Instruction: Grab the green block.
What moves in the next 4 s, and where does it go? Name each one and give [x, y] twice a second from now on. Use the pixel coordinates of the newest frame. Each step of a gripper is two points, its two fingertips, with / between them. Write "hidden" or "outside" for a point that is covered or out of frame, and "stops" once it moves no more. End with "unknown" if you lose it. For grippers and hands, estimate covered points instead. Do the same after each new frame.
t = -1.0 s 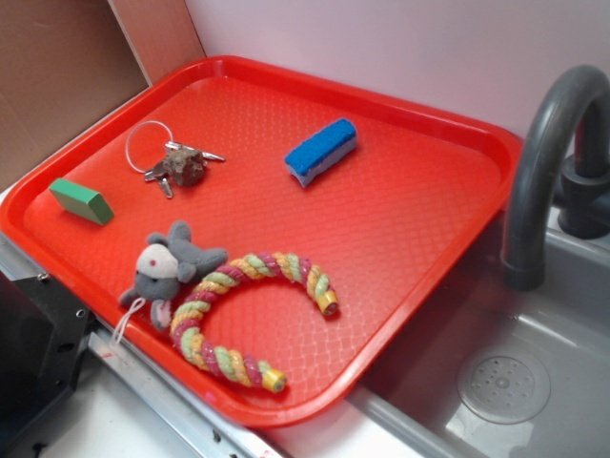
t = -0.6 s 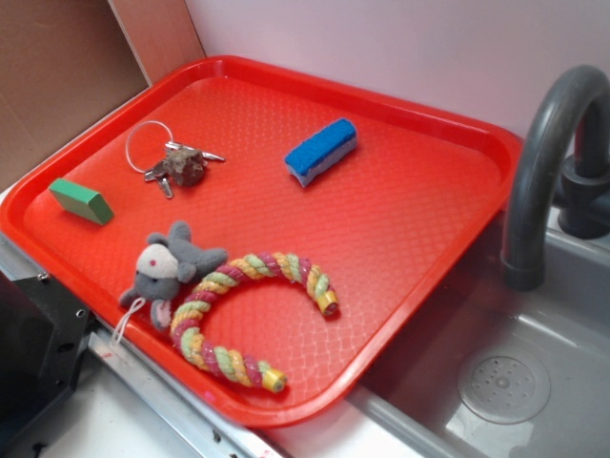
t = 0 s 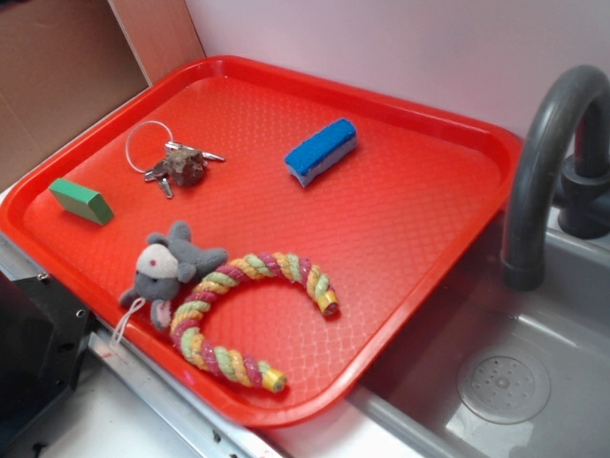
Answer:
green block: [81, 201] [81, 201] [81, 201] [81, 201] [81, 201] [84, 200] [97, 192] [86, 148] [98, 48]
robot's right gripper: outside/[14, 6] outside/[59, 53] [31, 161]/[83, 107] [48, 199]/[101, 151] [57, 221]/[110, 178] [77, 232]/[126, 192] [92, 223]/[120, 199] [79, 159]/[111, 140] [115, 61]/[152, 48]

